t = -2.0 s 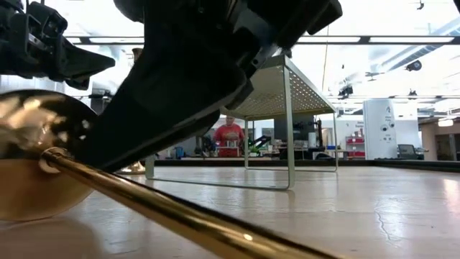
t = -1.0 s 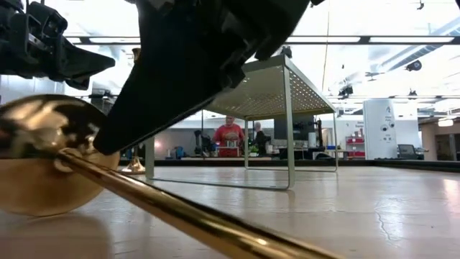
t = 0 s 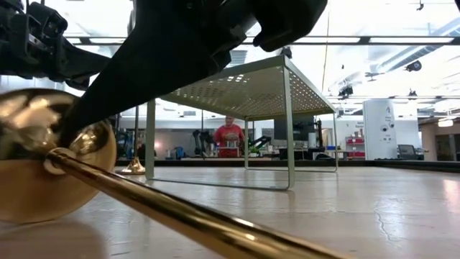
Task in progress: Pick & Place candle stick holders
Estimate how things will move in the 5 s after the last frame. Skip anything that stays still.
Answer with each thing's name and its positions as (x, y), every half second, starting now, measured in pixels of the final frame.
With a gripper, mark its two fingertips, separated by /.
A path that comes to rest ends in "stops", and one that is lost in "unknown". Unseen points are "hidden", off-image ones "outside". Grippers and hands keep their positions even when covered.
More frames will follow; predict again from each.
tall brass candlestick holder: (137, 196) (212, 122) (211, 32) hidden hidden hidden hidden hidden hidden hidden hidden
robot's left gripper: (111, 65)/(110, 64) (111, 65)/(110, 64) (111, 65)/(110, 64) (111, 64)/(110, 64) (111, 64)/(110, 64) (111, 64)/(110, 63) (111, 64)/(110, 63) (102, 36)/(101, 34) outside outside outside
robot's right gripper: (85, 117)/(85, 117) (124, 103)/(124, 103) (193, 17)/(193, 17) outside outside outside outside outside outside outside outside

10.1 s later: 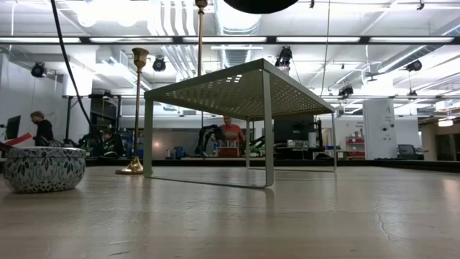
tall brass candlestick holder: (261, 2) (245, 11) (232, 20) (234, 27) (235, 30) stops
robot's left gripper: outside outside outside outside outside outside outside (131, 16)/(141, 8) (129, 55)/(140, 52) (130, 73)/(142, 71) (134, 81)/(146, 80)
robot's right gripper: outside outside (223, 2)/(223, 3) (226, 31)/(227, 32) (227, 33)/(227, 34) (225, 30)/(230, 37) (252, 23)/(256, 35) outside outside outside outside

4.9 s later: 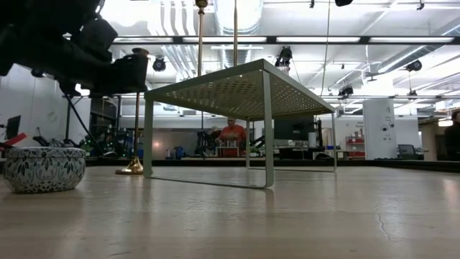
tall brass candlestick holder: (137, 113) (134, 111) (131, 109) (125, 96) (118, 74) (105, 33) (189, 11) (232, 6) (258, 5) (269, 5) (269, 6)
robot's left gripper: (134, 80)/(146, 79) (142, 84)/(144, 84) (143, 84)/(144, 84) (142, 71)/(143, 71) (136, 45)/(136, 44) outside outside outside outside outside outside

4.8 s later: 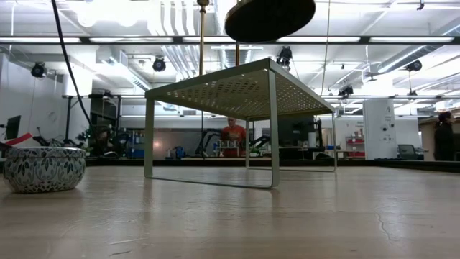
tall brass candlestick holder: (268, 6) (270, 6) (276, 1) (301, 2) (290, 13) (279, 19) (272, 22) stops
robot's right gripper: outside outside outside outside outside (269, 3)/(269, 3) (262, 20)/(262, 21) (260, 23)/(260, 23) (260, 22)/(260, 28) (300, 6)/(294, 17) outside

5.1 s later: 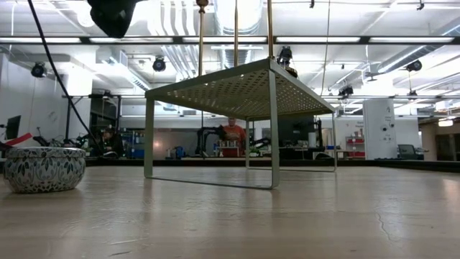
robot's left gripper: outside outside outside outside (86, 18)/(85, 17) (86, 19)/(85, 18) (86, 20)/(85, 19) (87, 22)/(86, 20) outside outside outside

